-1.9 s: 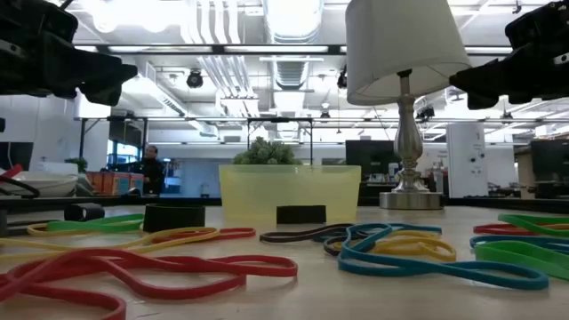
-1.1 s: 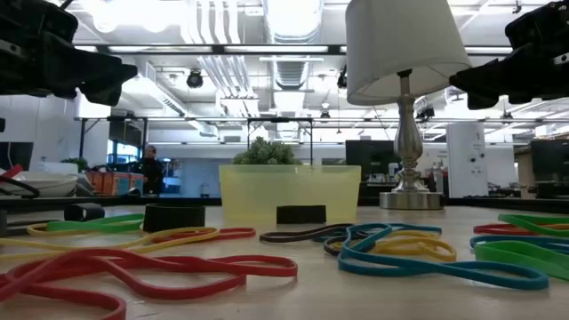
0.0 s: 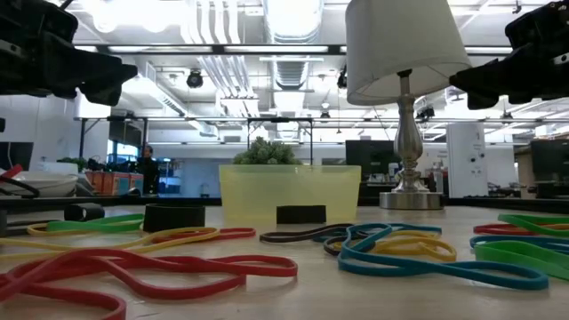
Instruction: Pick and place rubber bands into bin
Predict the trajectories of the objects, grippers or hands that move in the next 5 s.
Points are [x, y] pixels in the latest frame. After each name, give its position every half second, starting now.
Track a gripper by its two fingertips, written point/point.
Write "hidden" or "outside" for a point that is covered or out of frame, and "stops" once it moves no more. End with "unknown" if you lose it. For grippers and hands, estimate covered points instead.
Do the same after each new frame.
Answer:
robot's left gripper: [133, 83]/[120, 78] [133, 83]/[120, 78] [133, 83]/[120, 78] [135, 66]/[122, 60] [135, 40]/[123, 31] [139, 52]/[127, 43] [154, 82]/[155, 77] [142, 74]/[130, 60] [146, 101]/[134, 89] [166, 82]/[155, 71] [145, 146]/[134, 145]
robot's right gripper: [456, 78]/[450, 81] [456, 78]/[450, 81] [456, 78]/[450, 81] [455, 69]/[450, 74] [455, 59]/[450, 64] [455, 60]/[450, 64] [453, 61]/[448, 65] [460, 40]/[454, 46] [477, 31]/[468, 38] [498, 9]/[487, 17] [482, 29]/[473, 36]

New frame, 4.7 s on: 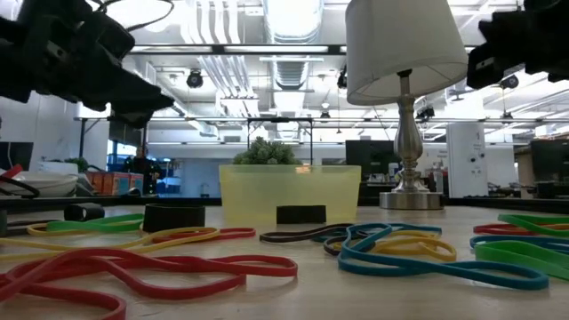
wide black rubber band: [84, 212] [84, 212] [84, 212] [85, 212] [90, 212] [135, 193] [207, 162] [272, 148] [305, 204] hidden hidden
robot's left gripper: [171, 106]/[161, 98] [135, 136]/[121, 137] [99, 195]/[82, 203] [91, 191]/[71, 197] [93, 211]/[74, 220] [124, 188]/[123, 188] [235, 120]/[235, 120] [269, 146]/[269, 147] [270, 134]/[270, 139] [216, 119]/[210, 121] [191, 114]/[186, 114]
robot's right gripper: [489, 20]/[479, 26] [490, 28]/[479, 35] outside [519, 0]/[504, 8] [503, 12]/[490, 19] [502, 12]/[490, 20] [502, 13]/[490, 20] [502, 15]/[489, 22] [502, 30]/[489, 37] [482, 73]/[472, 77] [518, 165]/[505, 164]

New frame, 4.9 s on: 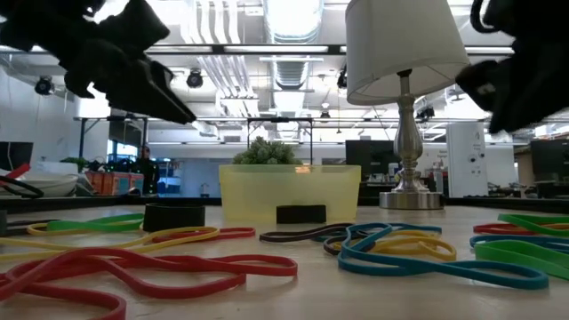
green rubber band: [539, 224] [539, 224] [539, 224] [538, 225] [538, 225] [540, 224] [543, 225] [533, 217] [507, 201] [429, 143] [363, 126]
robot's left gripper: [194, 116]/[188, 117] [193, 98]/[187, 97] stops
robot's right gripper: [509, 138]/[497, 139] [510, 201]/[499, 196] [519, 223]/[508, 218] [517, 224]/[506, 219] [508, 223]/[505, 221] [520, 224]/[518, 224] [529, 226]/[512, 219] [522, 228]/[518, 226] [496, 200]/[496, 200] [405, 101]/[405, 101] [325, 98]/[325, 98]

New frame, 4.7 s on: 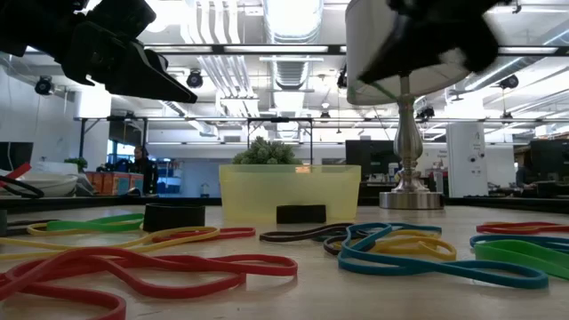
green rubber band: [385, 109] [349, 137] [312, 165] hidden hidden hidden hidden hidden hidden hidden hidden
wide black rubber band: [174, 218] [174, 218] [174, 218] [174, 218] [174, 218] [174, 218] [174, 218] [166, 216] [156, 213] [214, 156] [269, 122]
robot's left gripper: [194, 97]/[188, 97] [194, 98]/[187, 97] [194, 98]/[187, 98] [193, 99]/[187, 99] [177, 109]/[158, 104] [202, 182]/[185, 184] [204, 192]/[190, 195] [194, 217]/[179, 222] [181, 216]/[181, 216] [235, 140]/[235, 140] [273, 111]/[273, 111]
robot's right gripper: [360, 81]/[360, 81] [318, 119]/[318, 119] [301, 148]/[301, 147] [304, 160]/[307, 155] [333, 112]/[325, 110] [416, 101]/[399, 102] [453, 103]/[438, 103] [451, 103]/[438, 103] [450, 103]/[439, 103] [451, 106]/[441, 106] [448, 109]/[439, 108]

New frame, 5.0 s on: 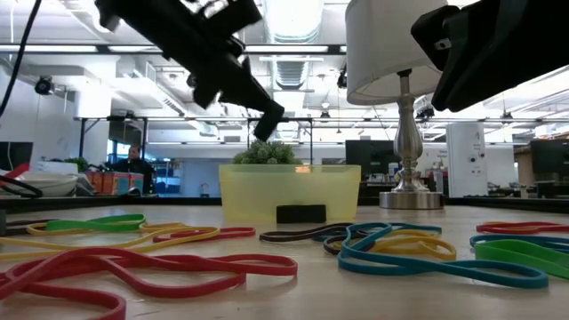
wide black rubber band: [269, 122] [273, 135] [277, 148] [278, 170] [277, 198] [277, 204] stops
robot's left gripper: [273, 111]/[273, 111] [277, 126]/[277, 126] [275, 126]/[277, 130] [276, 132]/[276, 135] [266, 118]/[265, 121] [254, 111]/[252, 113] stops
robot's right gripper: [448, 109]/[439, 108] [448, 108]/[439, 108] [449, 108]/[439, 108] [449, 109]/[439, 109] [555, 170]/[545, 170] outside outside outside outside outside [424, 91]/[424, 91]

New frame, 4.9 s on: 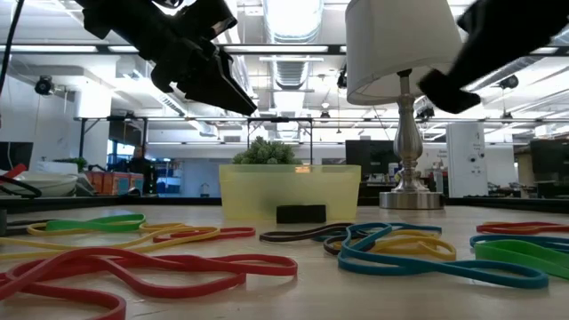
wide black rubber band: [447, 92] [383, 108] [331, 124] [327, 141] [326, 146] hidden hidden hidden hidden hidden hidden
robot's left gripper: [253, 109]/[251, 111] [252, 111]/[249, 113] [249, 113]/[247, 116] [249, 114]/[246, 117] [249, 114]/[246, 117] [247, 115]/[242, 116] [275, 143]/[270, 151] [304, 175]/[303, 187] [300, 181]/[301, 192] [290, 195]/[290, 206] [294, 213]/[294, 224]
robot's right gripper: [440, 92]/[440, 92] [363, 106]/[363, 106] [332, 124]/[332, 124] [326, 142]/[326, 142] [321, 144]/[324, 143] [330, 147]/[329, 143] [404, 157]/[395, 151] [470, 102]/[460, 100] [481, 76]/[470, 76] stops

